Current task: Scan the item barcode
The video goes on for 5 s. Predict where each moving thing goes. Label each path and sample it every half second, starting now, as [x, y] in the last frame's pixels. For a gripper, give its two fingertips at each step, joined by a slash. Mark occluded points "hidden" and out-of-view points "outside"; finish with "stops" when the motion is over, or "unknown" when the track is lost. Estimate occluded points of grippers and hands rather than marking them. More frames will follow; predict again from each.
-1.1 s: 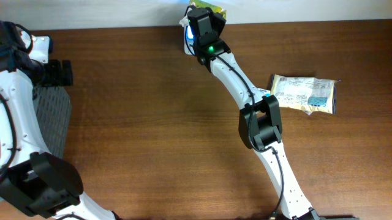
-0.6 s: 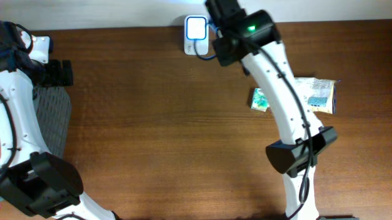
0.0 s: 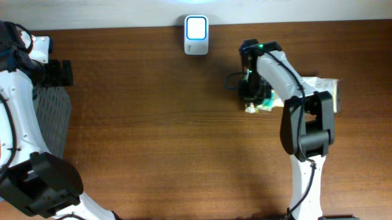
green snack pouch: [251, 95] [261, 96] stops
small teal tissue pack: [266, 100] [278, 101] stops
large white food bag: [306, 94] [318, 92] stops
left gripper: [15, 64]/[66, 64] [15, 64]/[66, 64] [15, 64]/[66, 64] [15, 64]/[66, 64] [15, 64]/[66, 64] [15, 64]/[66, 63] [15, 64]/[66, 63] [0, 61]/[43, 61] [44, 64]/[95, 75] [87, 116]/[129, 124] [101, 134]/[137, 141]
right gripper: [244, 95]/[258, 95] [260, 83]/[301, 87] [306, 91]/[356, 100] [311, 107]/[359, 112] [292, 121]/[332, 122] [278, 131]/[313, 130] stops

